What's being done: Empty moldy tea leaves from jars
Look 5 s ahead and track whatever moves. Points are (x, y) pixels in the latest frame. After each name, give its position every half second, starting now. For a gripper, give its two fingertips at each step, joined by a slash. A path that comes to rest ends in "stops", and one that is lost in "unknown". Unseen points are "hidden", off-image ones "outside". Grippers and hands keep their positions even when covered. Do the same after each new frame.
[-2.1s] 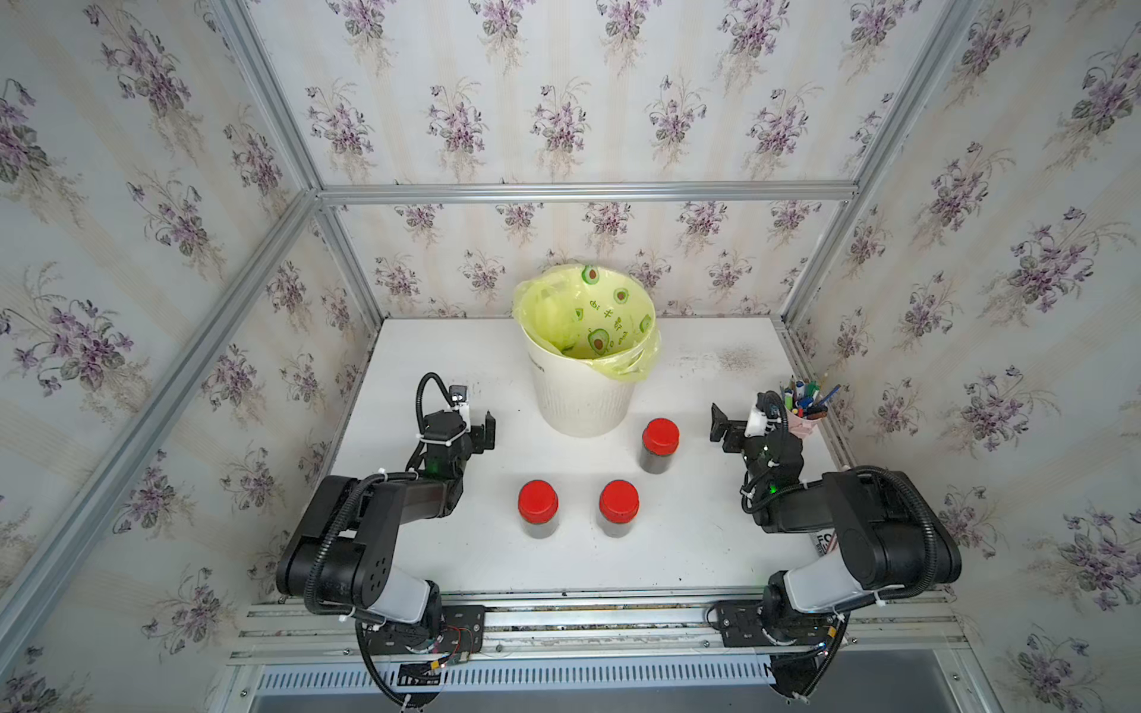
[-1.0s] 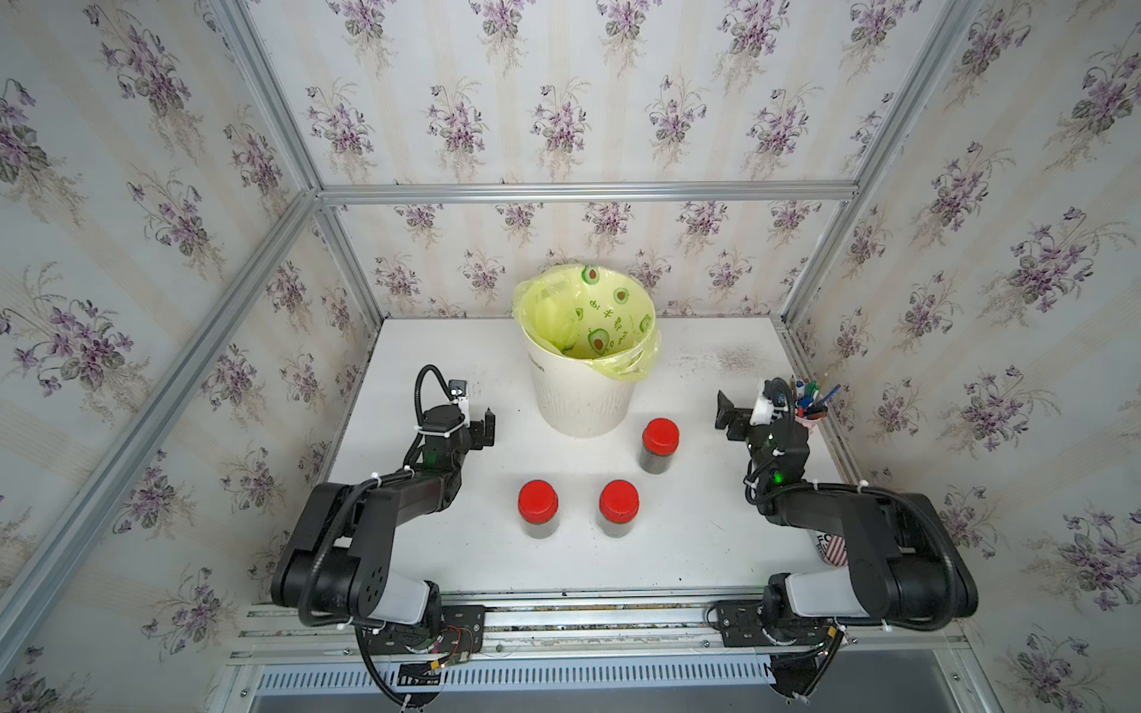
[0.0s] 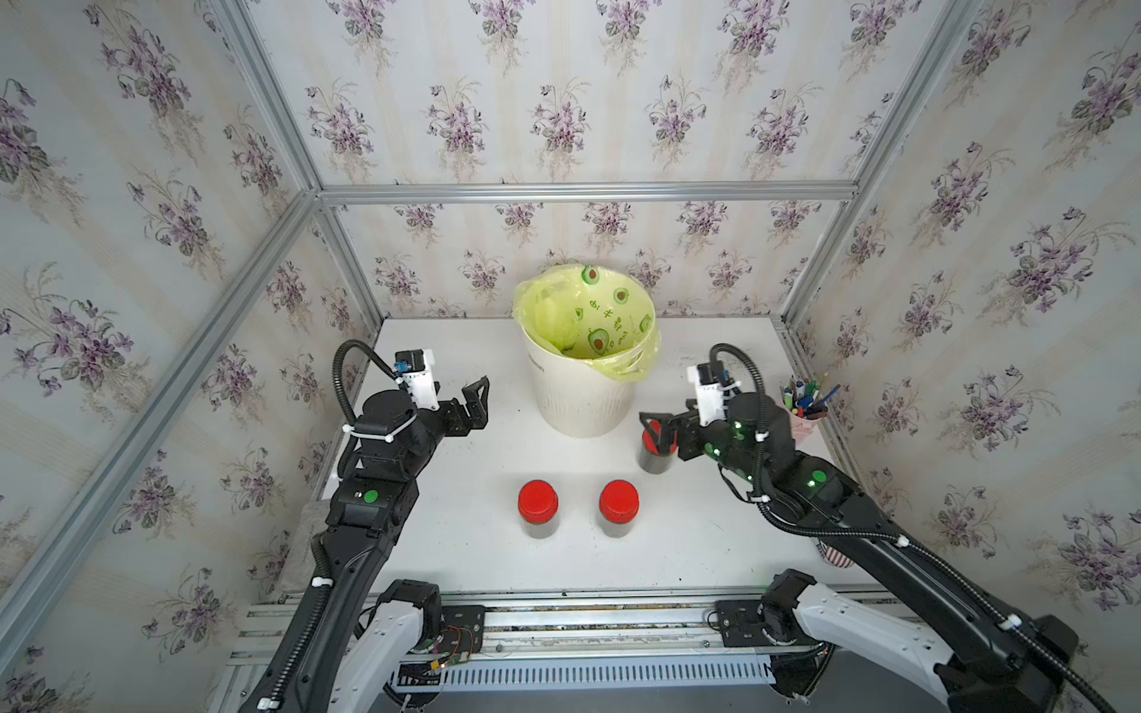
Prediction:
clear jar with tea leaves: (617, 513) (617, 513) (617, 513) (617, 513) (617, 512) (615, 499) (604, 470) (587, 451) (574, 445) (561, 440) (553, 436)
red jar lid: (619, 501) (619, 501) (619, 501) (619, 501) (619, 500) (618, 486) (610, 456) (595, 436) (584, 431) (573, 426) (568, 421)
robot's left gripper: (438, 384)/(486, 381) (447, 387)/(493, 386) (452, 388)/(497, 388) (453, 388)/(498, 388) (455, 388)/(499, 388) (460, 387)/(503, 388) (497, 388)/(532, 413) (527, 409)/(552, 451) (543, 409)/(564, 455) stops
robot's right gripper: (642, 416)/(685, 405) (611, 479)/(650, 459) (604, 499)/(641, 480) (601, 508)/(638, 491) (600, 507)/(633, 493) (602, 498)/(632, 485) (591, 461)/(621, 443) (573, 442)/(600, 421) (560, 431)/(583, 408) (549, 437)/(569, 414) (546, 436)/(565, 414)

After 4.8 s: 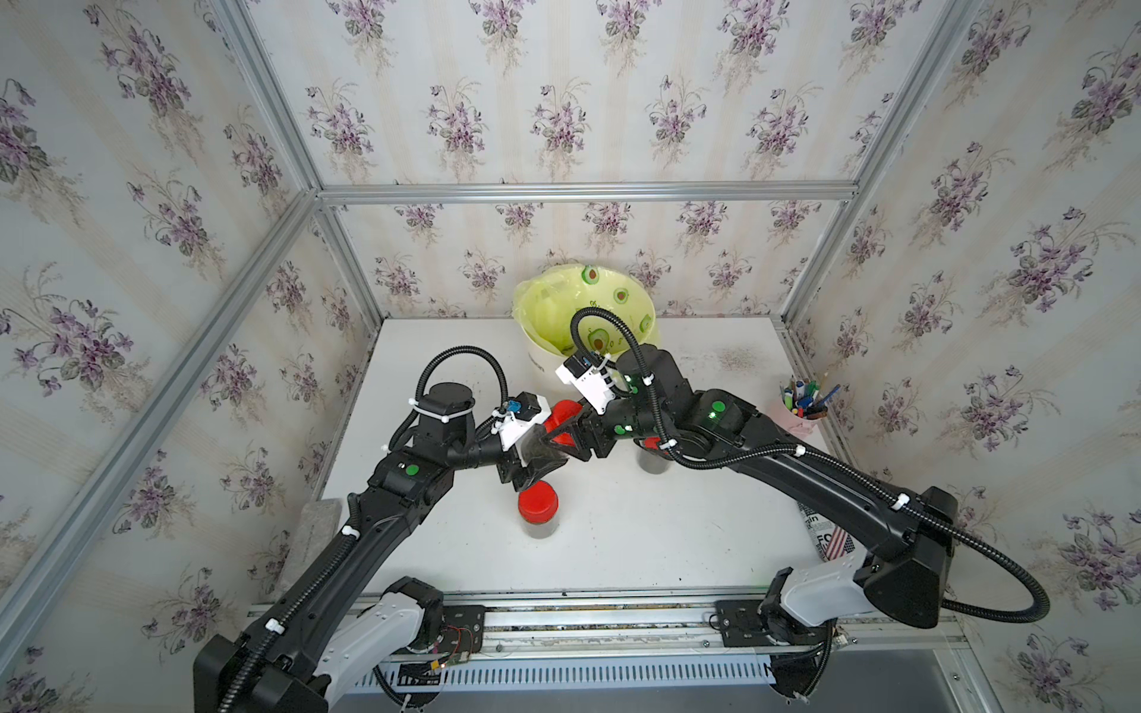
robot's right gripper: (546, 438)/(565, 415) (548, 434)/(567, 412) (548, 433)/(567, 411) (547, 433)/(568, 409) (551, 433)/(580, 399) (562, 432)/(588, 399) (560, 424)/(577, 401) (564, 424)/(578, 399) (571, 434)/(578, 402) (571, 436)/(584, 383) (575, 430)/(601, 401)

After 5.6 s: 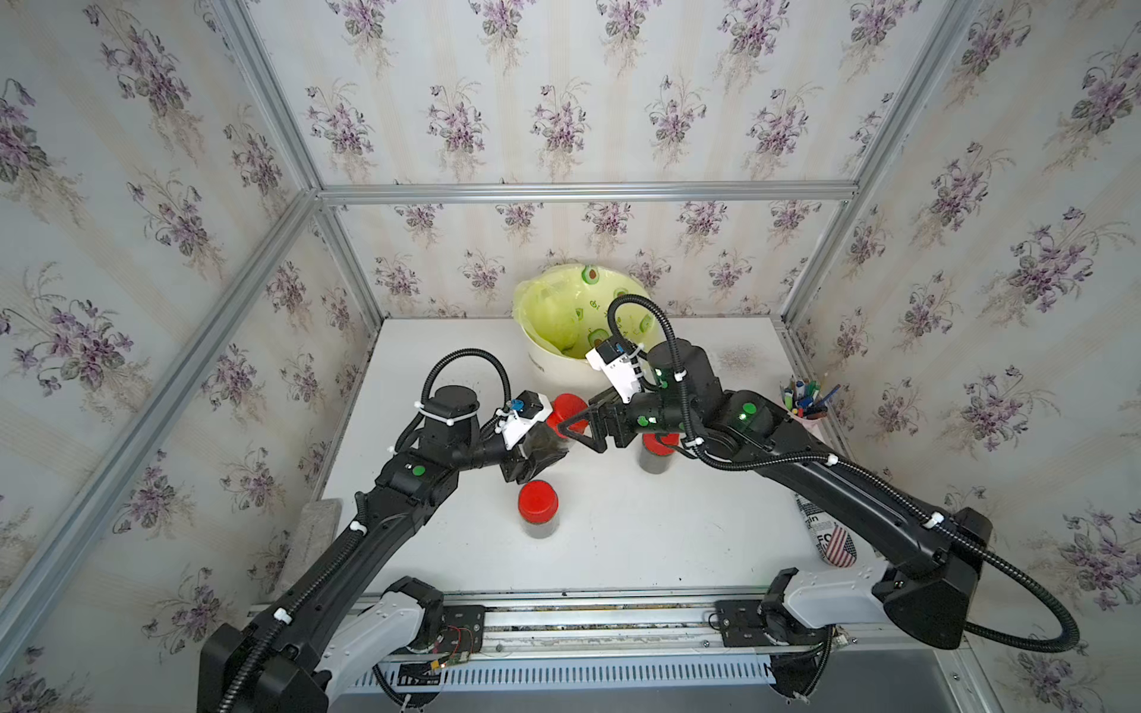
robot's right gripper: (562, 425)/(589, 404) (559, 419)/(584, 401) (558, 421)/(576, 405) (559, 425)/(574, 402) (562, 438)/(569, 407) (565, 452)/(570, 405) (567, 438)/(590, 398) (550, 437)/(579, 409) (556, 428)/(576, 408) (556, 436)/(569, 410) (559, 442)/(563, 411)

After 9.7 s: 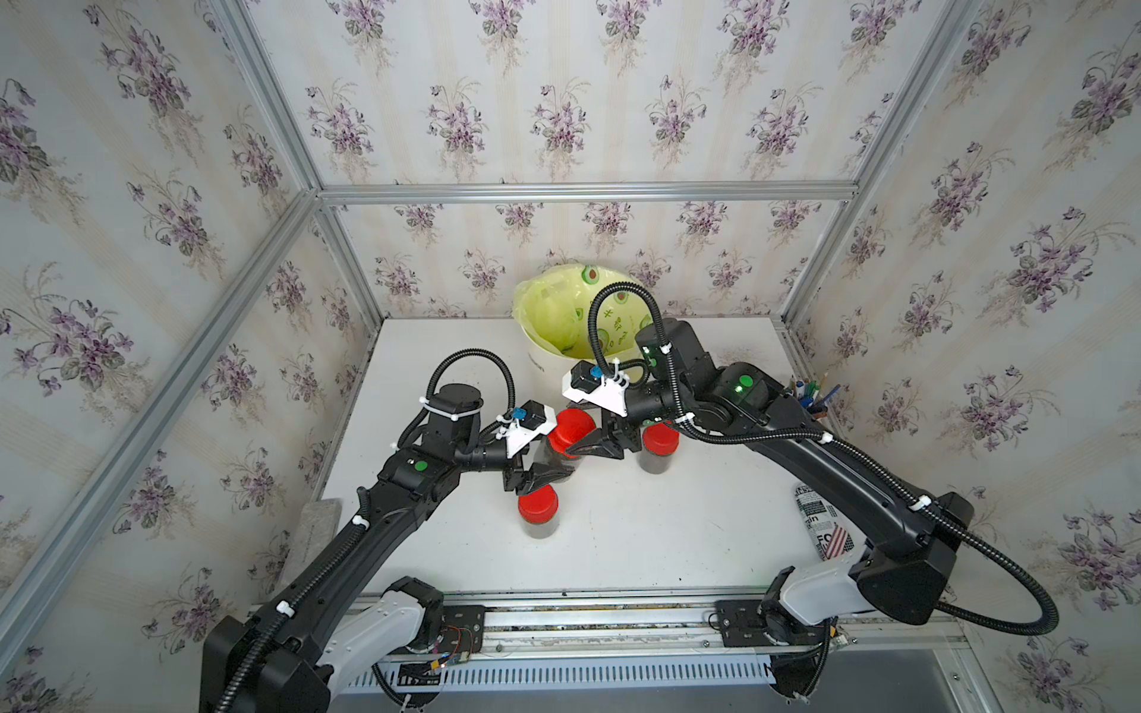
robot's right gripper: (569, 448)/(569, 408) (569, 440)/(582, 390) (565, 427)/(596, 395) (557, 431)/(591, 406) (553, 430)/(580, 409) (555, 430)/(575, 413) (557, 434)/(575, 411) (561, 440)/(569, 410) (567, 444)/(568, 412) (570, 444)/(570, 411) (572, 448)/(574, 394)

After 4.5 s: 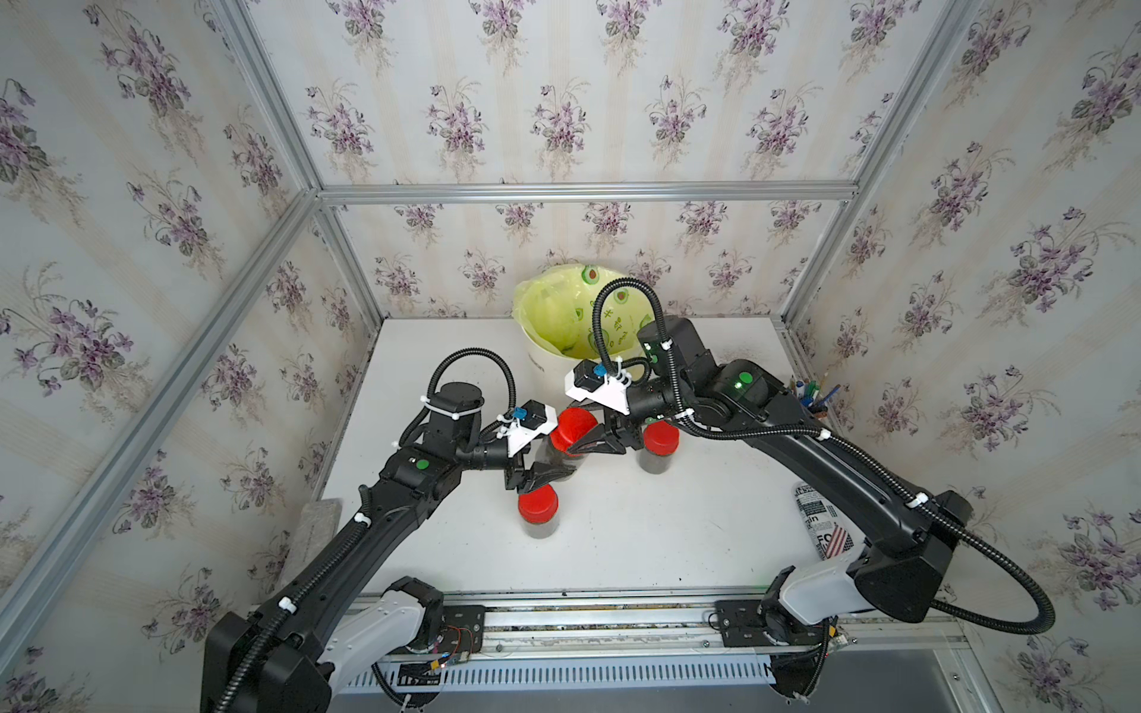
red jar lid: (574, 431) (573, 430) (571, 429) (570, 428) (570, 428) (570, 428) (575, 418) (623, 390) (658, 387) (680, 390) (674, 388)
robot's right gripper: (570, 444)/(570, 411) (572, 448)/(574, 394) (570, 442)/(590, 398) (561, 443)/(592, 406) (555, 440)/(585, 407) (557, 438)/(579, 412) (561, 428)/(581, 404) (607, 393)/(632, 375) (664, 389)/(691, 384) (671, 390)/(697, 392) (661, 380)/(684, 383)

